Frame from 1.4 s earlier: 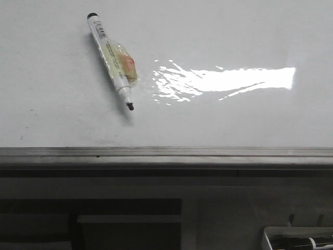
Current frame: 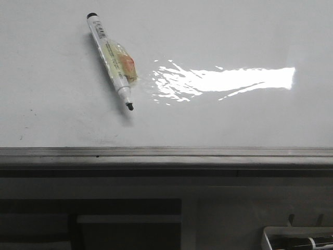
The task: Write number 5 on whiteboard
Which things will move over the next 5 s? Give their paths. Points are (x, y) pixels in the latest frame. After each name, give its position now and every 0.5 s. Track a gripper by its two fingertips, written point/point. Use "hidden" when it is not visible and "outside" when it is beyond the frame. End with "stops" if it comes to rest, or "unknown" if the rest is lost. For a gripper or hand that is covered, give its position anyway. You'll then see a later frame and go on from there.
white marker with taped red magnet: (112, 61) (112, 61) (112, 61) (112, 61) (112, 61) (112, 61) (112, 61) (112, 61) (112, 61) (115, 61) (132, 68)
left gripper: outside outside outside outside outside (35, 49)/(4, 67) (72, 61)/(40, 79) (110, 72)/(78, 92) (132, 74)/(99, 94) (130, 95)/(113, 102) (128, 108)/(116, 99)

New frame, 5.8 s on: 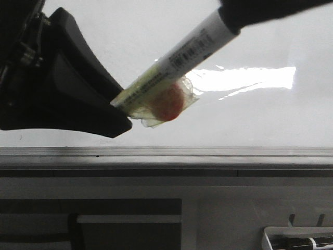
white marker with taped red magnet: (159, 80) (158, 80) (154, 87) (166, 77) (206, 34) (237, 0) (228, 10) (219, 26) (220, 42) (226, 55) (228, 74)
right gripper: (228, 21)/(245, 8) (140, 79)/(168, 66) (134, 91)/(160, 78) (138, 93)/(161, 82) outside outside outside (210, 16)/(237, 15) (210, 32)/(236, 31) (215, 44)/(241, 43) (217, 64)/(243, 61)

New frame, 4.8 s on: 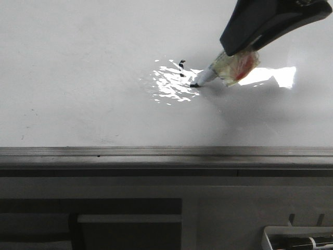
white marker with taped red magnet: (235, 59) (217, 96) (213, 76) (213, 42) (231, 41) (245, 31) (227, 19) (200, 55) (183, 72) (152, 73) (152, 75)
left gripper: outside outside outside outside outside outside outside (84, 48)/(72, 23) (145, 108)/(131, 70) (145, 111)/(125, 71) (140, 115)/(124, 75)
right gripper: (225, 48)/(251, 47) (204, 86)/(232, 82) (201, 66)/(228, 63) (201, 32)/(228, 30) (220, 31)/(247, 29) (235, 29)/(262, 29) outside (185, 56)/(208, 39) (166, 73)/(190, 54) (133, 69)/(161, 53) (133, 72)/(161, 55)

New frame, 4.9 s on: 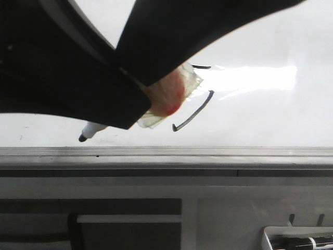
white marker with taped red magnet: (152, 76) (148, 71) (145, 67) (149, 64) (145, 55) (127, 47) (123, 55) (118, 63) (117, 68) stops
left gripper: (140, 115)/(125, 76) (139, 115)/(123, 74) (141, 111)/(123, 74) (153, 94)/(134, 81) (153, 80)/(132, 78) (137, 73)/(115, 74) (140, 74)/(114, 77) (144, 74)/(113, 80) (154, 56)/(106, 70) outside outside

